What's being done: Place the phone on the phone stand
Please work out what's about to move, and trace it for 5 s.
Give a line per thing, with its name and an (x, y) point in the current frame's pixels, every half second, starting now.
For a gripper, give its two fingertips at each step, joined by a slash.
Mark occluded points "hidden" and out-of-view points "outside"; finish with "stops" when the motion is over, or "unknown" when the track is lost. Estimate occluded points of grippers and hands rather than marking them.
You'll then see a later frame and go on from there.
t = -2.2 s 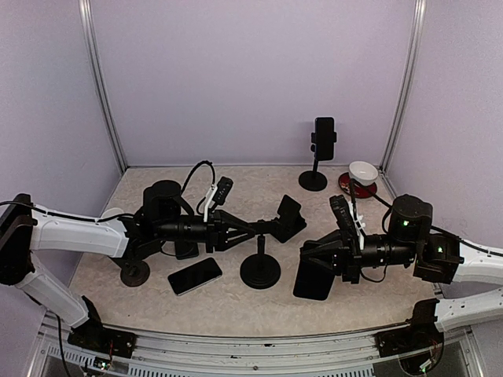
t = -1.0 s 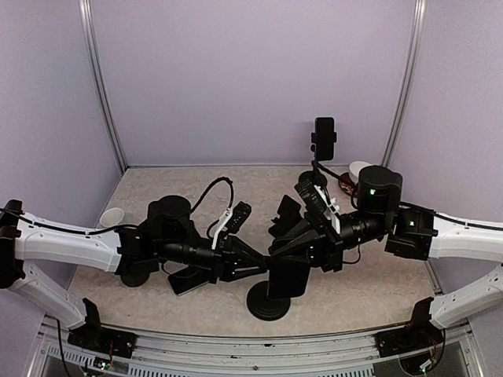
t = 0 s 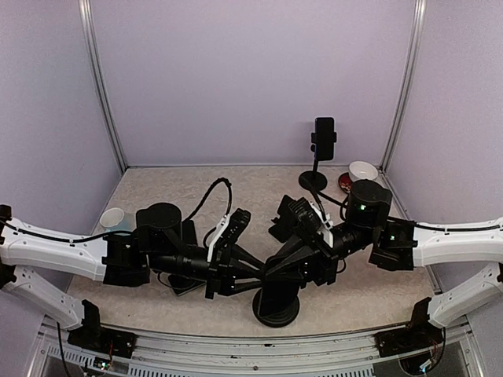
black phone: (281, 284) (283, 279) (286, 274) (288, 269) (288, 269) (289, 269) (289, 269) (289, 270) (289, 269) (286, 259) (287, 257)
black pole phone stand with round base: (277, 297) (277, 295) (277, 292) (277, 290) (279, 291) (280, 291) (280, 291) (281, 292) (283, 292) (285, 288) (287, 287)
robot's left gripper: (270, 272)/(270, 279) (268, 271)/(269, 278) (266, 264)/(267, 271) (266, 265)/(267, 272) (267, 265)/(268, 271) (268, 266)/(270, 272) (269, 266)/(271, 272) (271, 267)/(272, 274) (268, 260)/(272, 279) (252, 240)/(256, 275) (249, 242)/(256, 276)
robot's right gripper: (267, 275)/(264, 271) (266, 271)/(264, 267) (275, 258)/(274, 255) (276, 253)/(275, 250) (275, 251)/(274, 249) (275, 252)/(274, 249) (275, 252)/(274, 250) (274, 254)/(273, 251) (274, 254)/(273, 251) (270, 241)/(270, 239) (271, 235)/(271, 233)

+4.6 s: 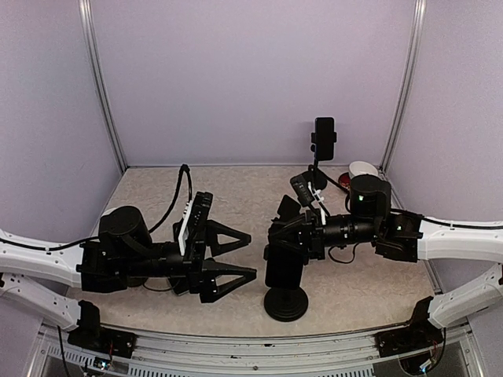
black phone: (285, 256) (288, 257) (294, 262) (299, 267) (303, 270) (304, 270) (304, 270) (303, 271) (301, 271) (282, 257) (265, 236)
black pole phone stand with round base: (285, 287) (288, 287) (292, 290) (296, 293) (299, 295) (299, 295) (299, 295) (298, 295) (297, 295) (284, 285) (268, 263)
robot's left gripper: (250, 239)/(255, 274) (249, 242)/(256, 276) (249, 243)/(256, 277) (250, 244)/(257, 278) (253, 248)/(261, 282) (256, 252)/(266, 285) (256, 250)/(268, 281) (255, 249)/(268, 280) (254, 248)/(267, 279) (230, 224)/(250, 247) (205, 215)/(231, 230)
robot's right gripper: (270, 237)/(270, 235) (274, 236)/(274, 235) (285, 248)/(286, 246) (287, 252)/(288, 250) (288, 252)/(290, 249) (293, 257)/(295, 244) (314, 260)/(316, 245) (320, 281)/(323, 270) (317, 279)/(318, 274) (298, 265)/(300, 260) (276, 241)/(279, 237)

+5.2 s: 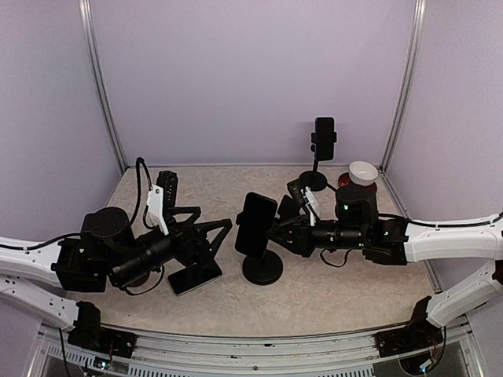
black phone: (256, 225) (257, 225) (257, 225) (257, 225) (257, 225) (257, 225) (255, 221) (241, 199) (227, 176) (199, 141) (179, 135)
black pole phone stand with round base: (260, 252) (260, 252) (261, 252) (261, 252) (261, 252) (261, 252) (259, 249) (246, 227) (233, 205) (208, 172) (188, 165)
robot's left gripper: (201, 211)/(230, 223) (202, 205)/(236, 215) (220, 203)/(258, 212) (237, 203)/(275, 213) (247, 197)/(282, 211) (247, 196)/(280, 210) (255, 199)/(279, 211) (247, 195)/(272, 205) (225, 160)/(251, 168) (188, 116)/(212, 119) (169, 119)/(190, 121)
robot's right gripper: (268, 234)/(271, 231) (263, 229)/(271, 225) (280, 217)/(297, 202) (319, 225)/(343, 214) (320, 242)/(344, 229) (320, 240)/(344, 228) (319, 242)/(343, 229) (318, 242)/(341, 229) (317, 245)/(340, 232) (315, 250)/(337, 236) (319, 250)/(340, 236)

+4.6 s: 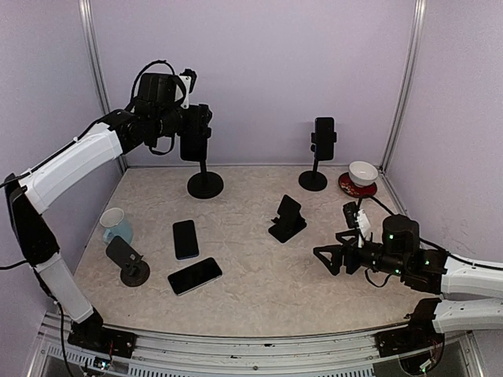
black phone: (194, 135) (177, 135) (159, 136) (153, 138) (156, 140) stops
black pole phone stand with round base: (203, 166) (185, 165) (167, 164) (162, 165) (165, 167) (167, 168) stops
robot's left gripper: (186, 113)/(209, 116) (167, 119)/(188, 122) (153, 118)/(171, 120) (150, 120)/(167, 122) (150, 124)/(165, 126) (154, 127)/(169, 129) (150, 122)/(170, 125) (139, 106)/(162, 105) (169, 112)/(197, 113) (178, 175)/(206, 180) (176, 202)/(204, 208)
robot's right gripper: (315, 250)/(337, 236) (320, 249)/(342, 236) (330, 247)/(354, 236) (333, 247)/(358, 238) (332, 246)/(357, 237) (330, 246)/(355, 238) (329, 247)/(354, 238) (325, 241)/(351, 232) (314, 232)/(341, 224) (299, 234)/(327, 227) (285, 221)/(314, 218)

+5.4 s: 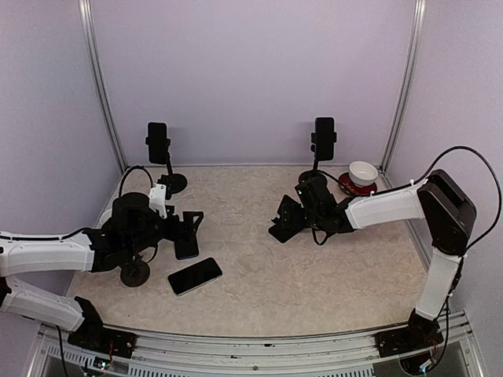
black folding phone stand: (288, 220) (295, 221) (299, 221) (302, 221) (302, 221) (302, 221) (295, 210) (281, 194) (276, 182) (274, 185) (274, 187)
robot's left gripper: (174, 209)/(202, 215) (173, 216)/(199, 222) (175, 216)/(201, 223) (178, 218)/(204, 226) stops
robot's right gripper: (285, 214)/(314, 213) (303, 224)/(332, 222) (310, 211)/(340, 210) (289, 195)/(320, 197) (292, 202)/(322, 205) (295, 203)/(316, 204) (288, 197)/(310, 196) (271, 177)/(292, 175) (267, 167)/(287, 166) (267, 172)/(287, 171) (266, 171)/(286, 171)

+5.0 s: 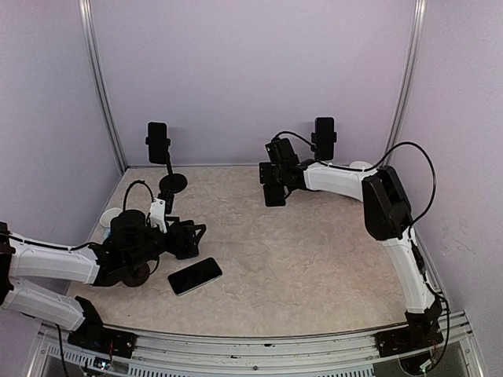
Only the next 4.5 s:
robot's left gripper: (179, 220)/(204, 227) (179, 220)/(204, 227) (178, 219)/(204, 227) (176, 218)/(203, 225) (161, 214)/(193, 202) (151, 244)/(184, 225) (126, 254)/(155, 233) (115, 265)/(143, 244) (108, 269)/(136, 248) (102, 260)/(127, 236)
robot's right gripper: (266, 171)/(286, 171) (263, 171)/(289, 170) (271, 176)/(299, 172) (285, 218)/(312, 208) (283, 223)/(310, 213) (282, 226)/(308, 215) (280, 226)/(306, 216) stops

